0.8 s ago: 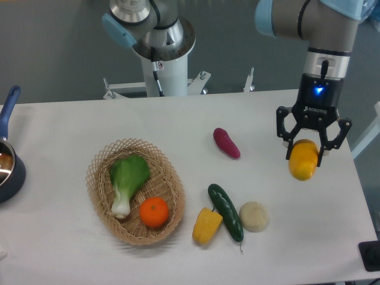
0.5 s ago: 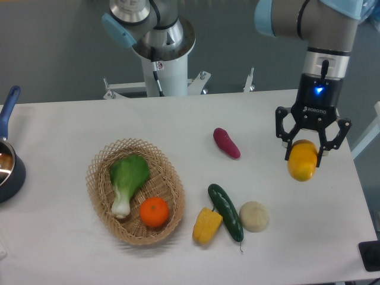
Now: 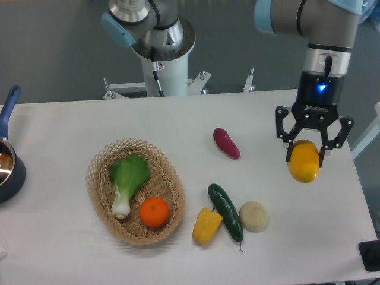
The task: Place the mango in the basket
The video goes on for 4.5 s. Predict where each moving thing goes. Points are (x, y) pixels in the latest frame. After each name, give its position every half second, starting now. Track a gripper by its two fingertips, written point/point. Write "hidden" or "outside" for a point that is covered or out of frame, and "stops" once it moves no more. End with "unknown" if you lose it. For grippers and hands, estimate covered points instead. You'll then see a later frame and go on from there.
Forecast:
yellow mango: (304, 161) (269, 171) (225, 181) (175, 185) (146, 183) (139, 180) (145, 187) (150, 191) stops
gripper: (314, 162)/(307, 161) (283, 173)/(276, 172) (229, 185)/(222, 183) (182, 190)/(176, 188) (154, 185)/(148, 183) (151, 181)/(147, 179) (161, 184)/(143, 174) (181, 188)/(151, 174) (267, 172)/(225, 169) (335, 122)/(289, 117)

